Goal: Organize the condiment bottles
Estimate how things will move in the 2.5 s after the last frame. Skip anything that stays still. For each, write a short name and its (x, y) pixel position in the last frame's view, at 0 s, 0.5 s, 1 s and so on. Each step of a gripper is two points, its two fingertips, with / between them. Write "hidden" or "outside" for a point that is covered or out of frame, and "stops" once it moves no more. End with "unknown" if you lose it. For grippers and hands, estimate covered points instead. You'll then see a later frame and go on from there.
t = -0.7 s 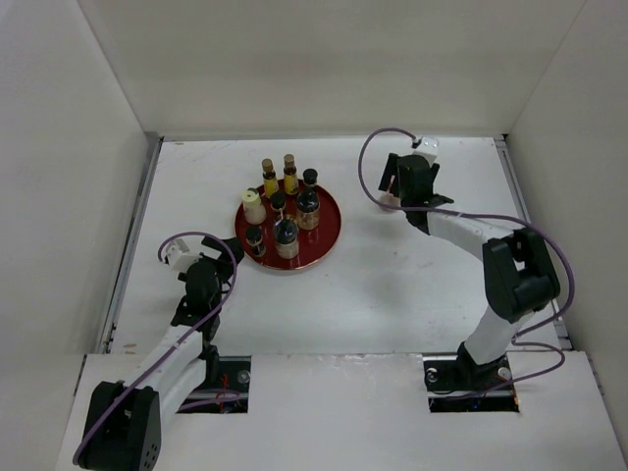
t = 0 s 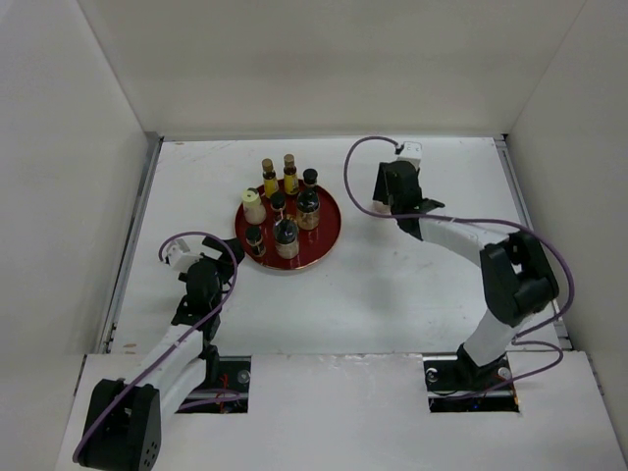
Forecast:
pink-capped spice jar: (383, 197) (336, 217) (315, 227) stops
robot's left gripper: (218, 261)/(236, 239) (218, 260)/(236, 238) (215, 257)/(233, 236) (210, 261)/(228, 237) (200, 262)/(218, 236) (190, 253)/(209, 225)
robot's right gripper: (380, 184)/(396, 186) (336, 206)/(352, 205) (317, 220)/(332, 220) (313, 220)/(338, 218) (369, 227)/(371, 227) (372, 226)/(396, 230)

